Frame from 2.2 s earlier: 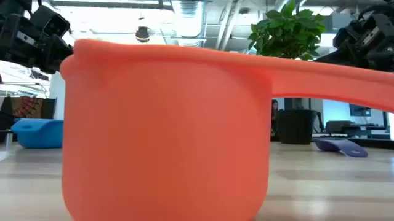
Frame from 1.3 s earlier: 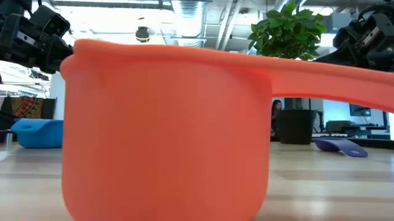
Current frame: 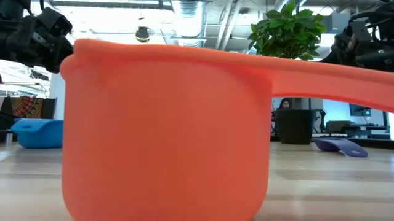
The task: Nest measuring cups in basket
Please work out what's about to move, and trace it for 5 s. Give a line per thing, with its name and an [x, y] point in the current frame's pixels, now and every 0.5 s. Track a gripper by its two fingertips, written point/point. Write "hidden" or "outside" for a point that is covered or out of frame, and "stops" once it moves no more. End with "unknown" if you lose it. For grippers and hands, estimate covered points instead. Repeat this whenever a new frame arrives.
robot's left gripper: [103, 64]/[103, 64] [107, 68]/[107, 68] [112, 67]/[113, 63] [121, 72]/[124, 67] [96, 83]/[100, 77] [90, 65]/[89, 50] [128, 61]/[122, 41] [142, 70]/[138, 57] [136, 82]/[133, 70] [139, 82]/[137, 72] [140, 81]/[139, 72]
robot's right gripper: [299, 74]/[299, 76] [288, 71]/[288, 74] [277, 68]/[279, 75] [266, 74]/[268, 79] [262, 70]/[265, 76] [259, 67]/[262, 73] [254, 39]/[255, 46] [259, 45]/[262, 52] [259, 53]/[262, 59] [256, 58]/[260, 63] [258, 54]/[261, 60]

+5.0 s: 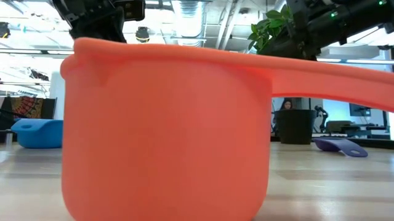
coral measuring cup: [183, 128] [183, 128] [183, 128] [183, 128] [183, 128] [183, 128] [183, 128] [181, 125] [173, 125] [167, 131] [113, 110]
robot's left gripper: [140, 81]/[139, 72] [141, 78]/[141, 68] [149, 76]/[149, 64] [157, 109]/[159, 95] [176, 67]/[177, 42] [175, 68]/[178, 46] [176, 87]/[175, 68] [183, 98]/[178, 79] [177, 118]/[172, 102] [181, 118]/[178, 103] [145, 140]/[142, 138]
robot's right gripper: [258, 54]/[261, 60] [258, 54]/[262, 60] [260, 51]/[263, 58] [262, 60]/[265, 66] [271, 61]/[272, 68] [275, 57]/[275, 65] [274, 52]/[275, 60] [276, 50]/[276, 59] [276, 51]/[277, 60] [275, 48]/[276, 59] [256, 50]/[257, 60]

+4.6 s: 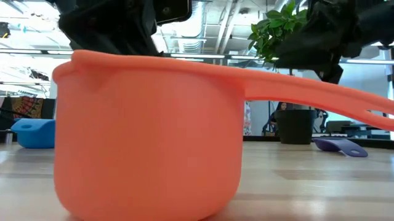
coral measuring cup: [167, 131] [100, 104] hidden hidden hidden hidden hidden hidden hidden hidden [1, 59]
robot's left gripper: [178, 121]/[173, 107] [135, 142]/[135, 141] outside outside outside [6, 126]/outside outside outside outside outside outside
robot's right gripper: [272, 56]/[273, 66] [255, 45]/[256, 55] [256, 45]/[257, 55] [251, 49]/[253, 58] [252, 49]/[253, 59] [251, 49]/[253, 59] [240, 58]/[243, 67] [237, 61]/[240, 70] stops

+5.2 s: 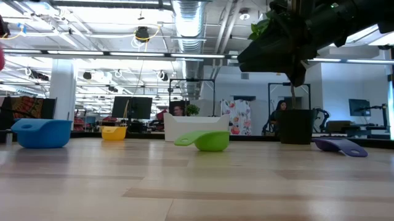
blue measuring cup: [42, 133] [42, 133] [42, 133] [42, 133] [42, 133] [42, 133] [42, 133] [42, 133] [42, 133] [42, 133] [45, 124]
robot's left gripper: outside outside outside [48, 63]/[37, 57] [64, 108]/[44, 99] outside [73, 63]/[62, 54] [72, 93]/[70, 92] [41, 115]/[43, 115] [44, 119]/[47, 120] [40, 129]/[41, 129]
robot's right gripper: [238, 60]/[240, 69] [239, 60]/[241, 69] [241, 62]/[243, 70] [243, 61]/[245, 70] [254, 55]/[255, 65] [251, 56]/[253, 66] [249, 58]/[251, 67] [256, 79]/[258, 85] [251, 89]/[254, 94] stops

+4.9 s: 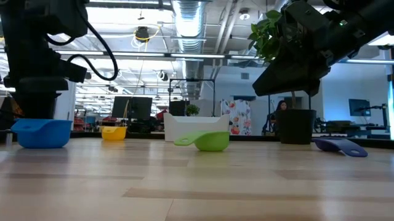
blue measuring cup: [42, 133] [59, 88] hidden hidden hidden hidden hidden hidden hidden hidden hidden
robot's left gripper: [41, 128]/[43, 130] [61, 94]/[61, 94] outside outside outside outside outside outside outside outside [115, 50]/[115, 50]
robot's right gripper: [253, 89]/[256, 94] [256, 88]/[258, 94] [255, 88]/[258, 94] [252, 91]/[254, 96] [252, 92]/[254, 98] [252, 93]/[254, 98] [252, 91]/[254, 96] [255, 82]/[256, 89] [255, 82]/[256, 89] [258, 84]/[259, 91] [285, 72]/[285, 79]

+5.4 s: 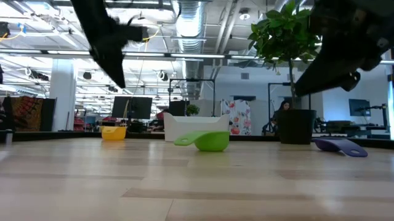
yellow measuring cup: [113, 133] [113, 133] [113, 133] [113, 133] [113, 133] [111, 133] [88, 128] [74, 128] [74, 133] [77, 134] [82, 134]
robot's left gripper: [126, 88]/[126, 88] [115, 109]/[115, 109] [104, 122]/[111, 124] [107, 124]/[113, 124] [108, 126]/[109, 127] [105, 125]/[105, 125] [97, 96]/[97, 96] [71, 118]/[71, 118] [71, 119]/[72, 119] [75, 128]/[80, 131] [76, 123]/[76, 123]
robot's right gripper: [294, 91]/[295, 96] [279, 111]/[282, 114] [279, 111]/[282, 114] [275, 112]/[279, 115] [277, 112]/[281, 115] [281, 111]/[284, 115] [274, 112]/[278, 115] stops

